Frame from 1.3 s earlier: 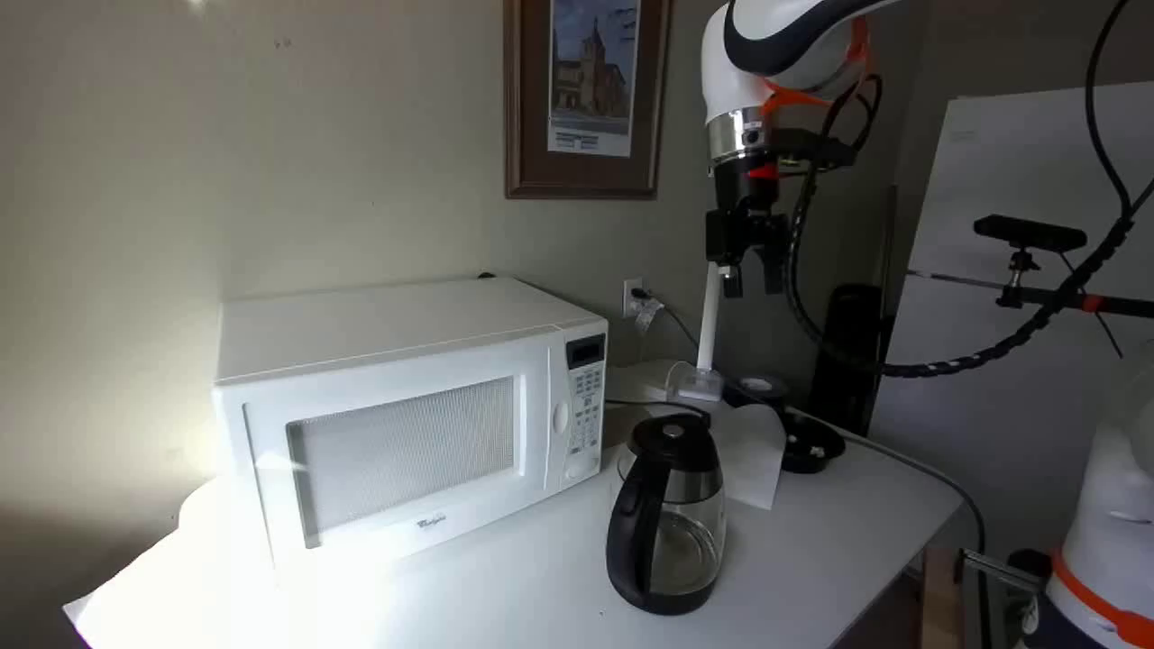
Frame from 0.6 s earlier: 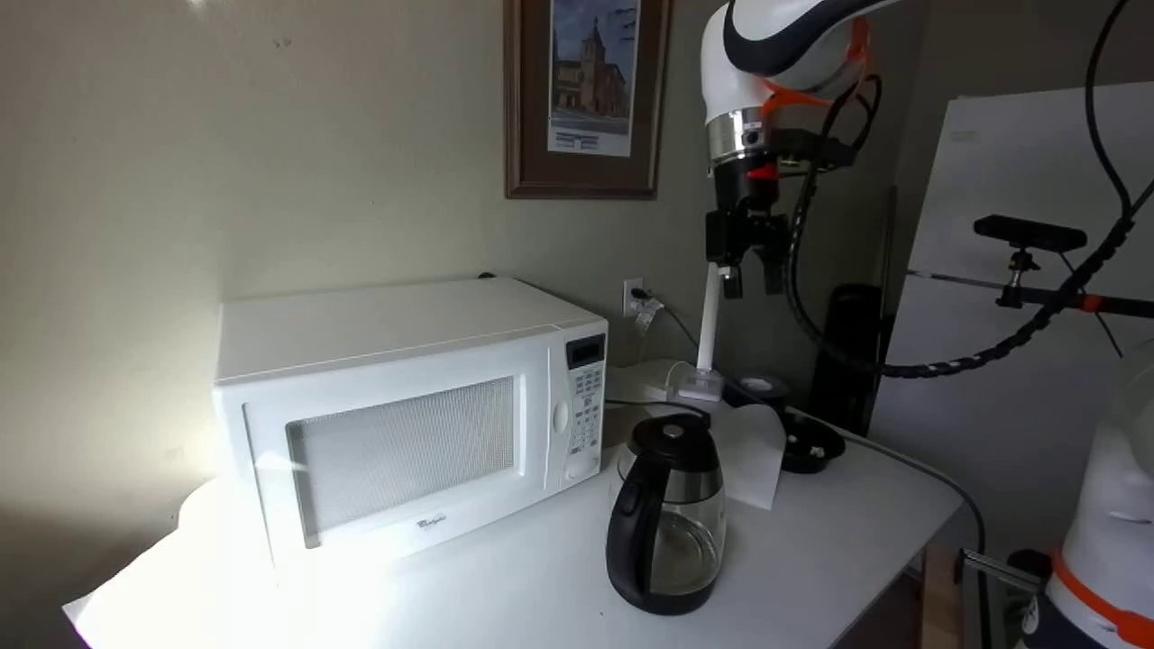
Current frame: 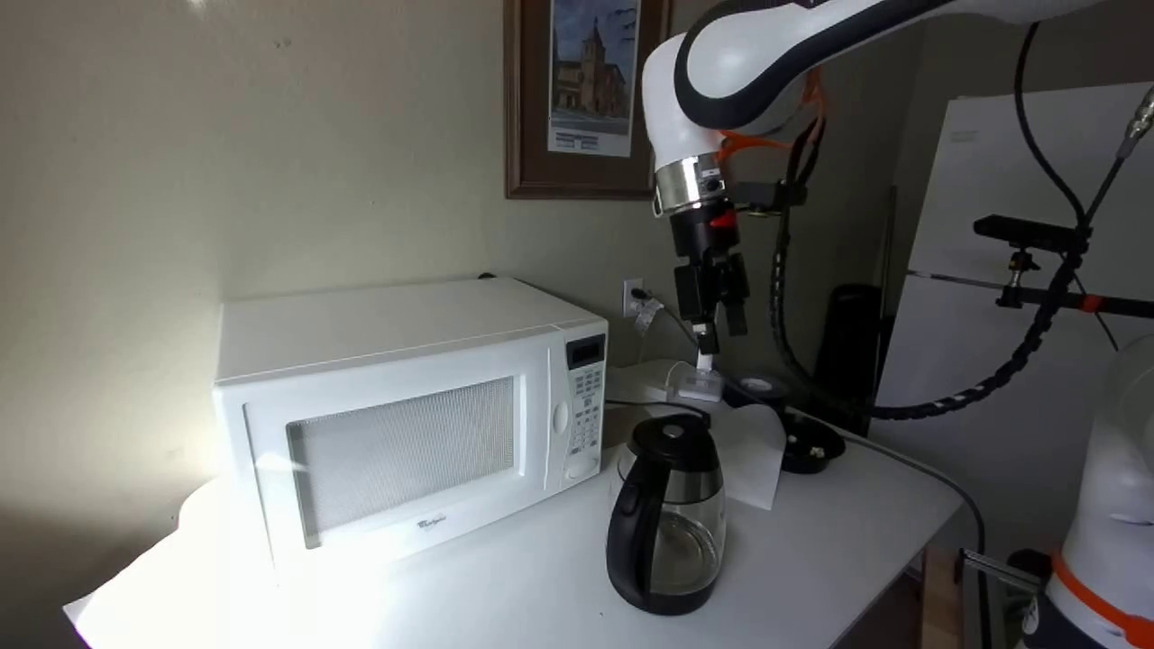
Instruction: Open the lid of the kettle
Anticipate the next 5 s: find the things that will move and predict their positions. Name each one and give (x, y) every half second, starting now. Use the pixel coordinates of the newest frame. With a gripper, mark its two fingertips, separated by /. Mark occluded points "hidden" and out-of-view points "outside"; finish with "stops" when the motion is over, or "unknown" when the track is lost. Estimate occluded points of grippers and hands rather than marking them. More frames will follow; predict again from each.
gripper: (739, 335)/(713, 353) (705, 373)/(692, 393) (675, 398)/(671, 404) (673, 411)/(673, 411) (676, 417)/(676, 418) (680, 426)/(680, 426) (681, 433)/(681, 433) (681, 434)/(681, 434) (680, 433)/(680, 433) (685, 403)/(685, 404) (689, 404)/(688, 405)

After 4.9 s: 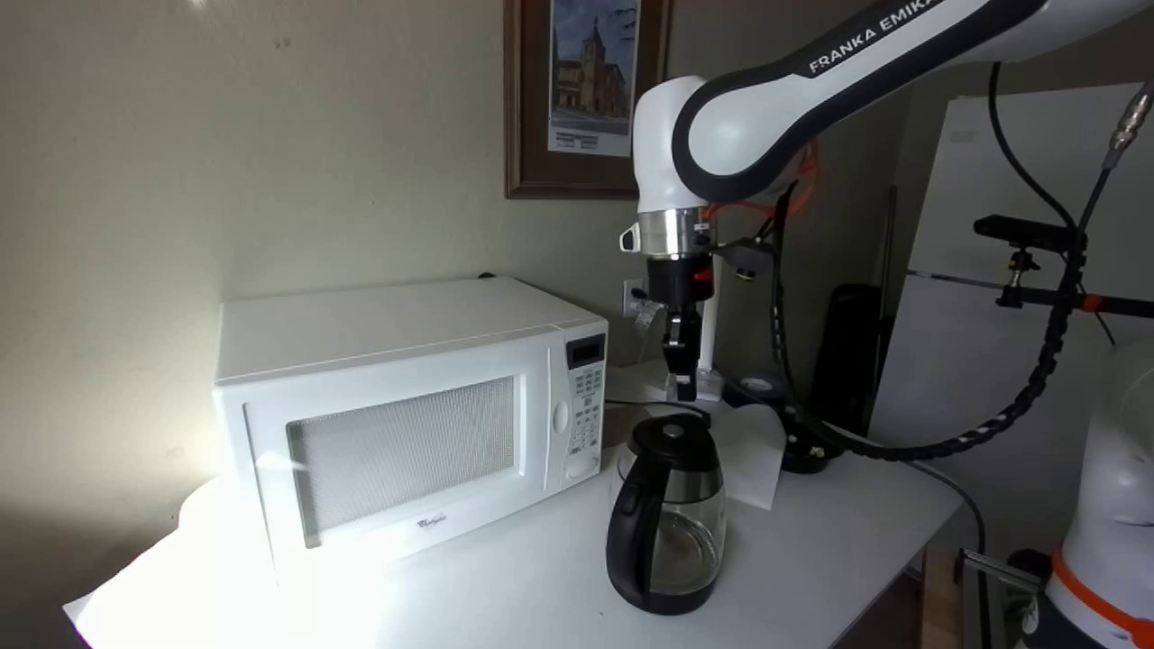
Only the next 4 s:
gripper: (688, 399)/(688, 399) (692, 424)/(691, 424) (684, 433)/(684, 433) (683, 432)/(683, 432) (675, 429)/(675, 430) (675, 430)/(675, 430) (675, 431)/(675, 432) (672, 407)/(668, 413) (674, 362)/(660, 379)

